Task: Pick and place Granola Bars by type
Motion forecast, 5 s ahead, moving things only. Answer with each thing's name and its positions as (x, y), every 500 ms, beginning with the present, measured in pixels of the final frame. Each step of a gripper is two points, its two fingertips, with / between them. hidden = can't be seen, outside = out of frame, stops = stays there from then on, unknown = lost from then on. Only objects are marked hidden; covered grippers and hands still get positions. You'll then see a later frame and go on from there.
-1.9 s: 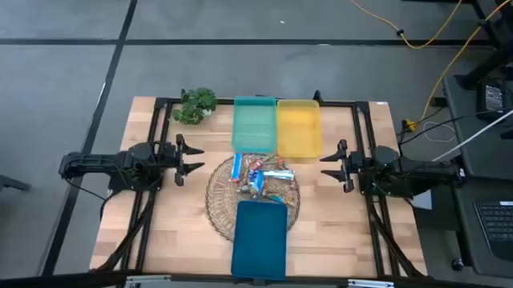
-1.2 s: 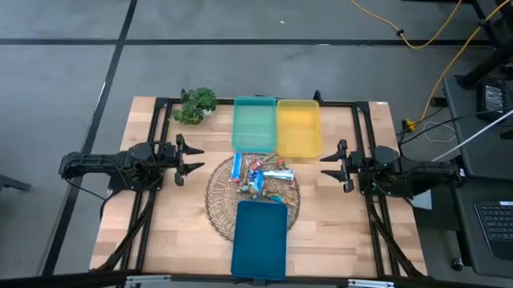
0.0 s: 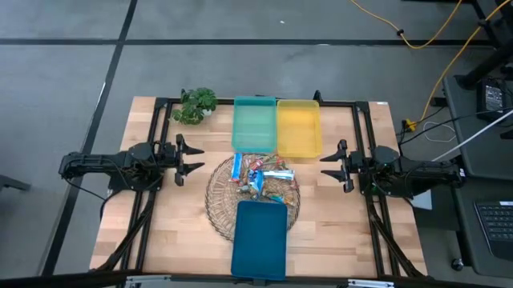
robot's left gripper: (205, 153)/(205, 164) (205, 153)/(205, 164) (205, 152)/(205, 163) (199, 135)/(201, 143) (190, 123)/(192, 128) (204, 107)/(208, 115) (237, 117)/(242, 124) (240, 149)/(247, 156) (231, 162)/(242, 170) stops
robot's right gripper: (321, 171)/(320, 161) (321, 171)/(320, 161) (321, 160)/(321, 151) (328, 152)/(328, 143) (338, 146)/(337, 137) (338, 139)/(338, 129) (330, 139)/(331, 129) (330, 140)/(331, 130) (329, 143)/(329, 133) stops

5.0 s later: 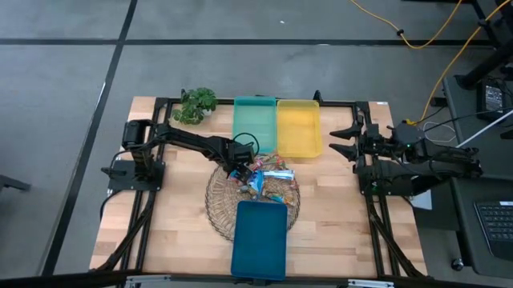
blue granola bar: (236, 166) (237, 166) (237, 169) (240, 158) (243, 141) (246, 122) (250, 109) (253, 109) (253, 115) (252, 122) (249, 131)
robot's left gripper: (231, 166)/(240, 173) (235, 171)/(237, 173) (234, 179)/(236, 181) (237, 167)/(238, 168) (246, 150)/(247, 151) (249, 138)/(249, 139) (252, 112)/(253, 113) (255, 115)/(256, 116) (254, 124)/(254, 125) (250, 127)/(251, 128) (248, 127)/(250, 130)
robot's right gripper: (329, 145)/(329, 134) (329, 145)/(329, 134) (329, 145)/(329, 134) (328, 145)/(329, 134) (329, 145)/(329, 134) (328, 140)/(330, 129) (323, 142)/(325, 131) (317, 144)/(318, 134) stops

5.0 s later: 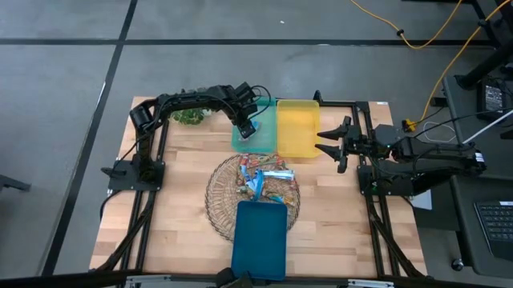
robot's left gripper: (248, 127)/(250, 130) (248, 127)/(252, 132) (252, 126)/(255, 131) (251, 126)/(253, 130) (244, 149)/(245, 152) (241, 156)/(244, 159) (235, 164)/(238, 166) (238, 167)/(243, 170) (243, 170)/(249, 174) (246, 168)/(253, 172) (237, 164)/(245, 168)

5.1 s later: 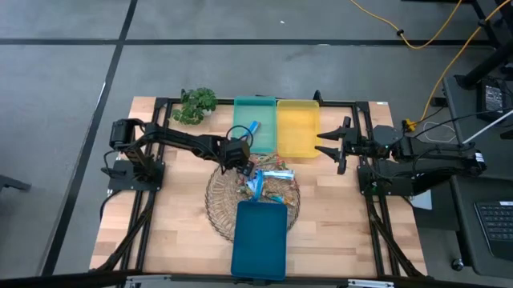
red granola bar: (243, 170) (243, 170) (244, 170) (245, 170) (247, 168) (252, 155) (252, 142) (249, 123) (247, 108) (254, 102) (253, 105)
robot's left gripper: (236, 163)/(245, 167) (238, 163)/(246, 167) (241, 168)/(249, 172) (243, 169)/(247, 171) (247, 167)/(249, 168) (253, 155)/(255, 156) (254, 140)/(256, 142) (252, 123)/(253, 125) (250, 106)/(251, 108) (256, 101)/(257, 103) (255, 102)/(257, 104)

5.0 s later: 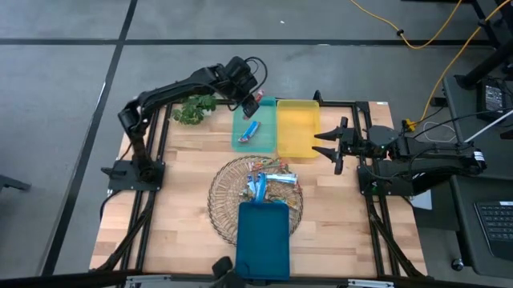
red granola bar: (253, 105) (248, 107) (245, 116) (242, 122) hidden hidden hidden (241, 123) stops
robot's left gripper: (255, 102)/(257, 104) (250, 105)/(251, 107) (246, 116)/(247, 118) (246, 117)/(248, 120) (252, 120)/(254, 124) (262, 140)/(263, 145) (264, 152)/(265, 159) (268, 157)/(270, 167) (267, 163)/(269, 172) (268, 158)/(270, 167) (269, 161)/(269, 164)

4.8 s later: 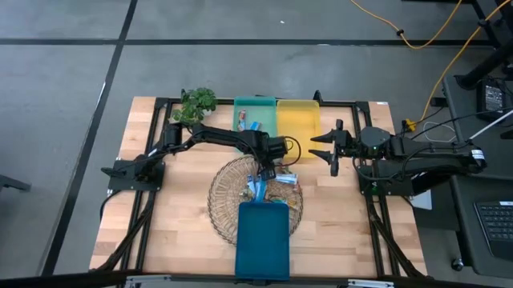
orange and silver granola bar: (265, 164) (267, 165) (271, 159) (270, 140) (266, 123) (258, 104) (255, 96) (256, 101) (257, 109) (257, 115) (257, 119)
robot's left gripper: (268, 159)/(270, 166) (269, 164)/(269, 165) (272, 159)/(272, 160) (272, 141)/(272, 142) (262, 122)/(262, 123) (258, 105)/(259, 106) (255, 94)/(256, 95) (256, 105)/(257, 106) (259, 106)/(259, 108) (258, 105)/(260, 107) (264, 112)/(266, 115)

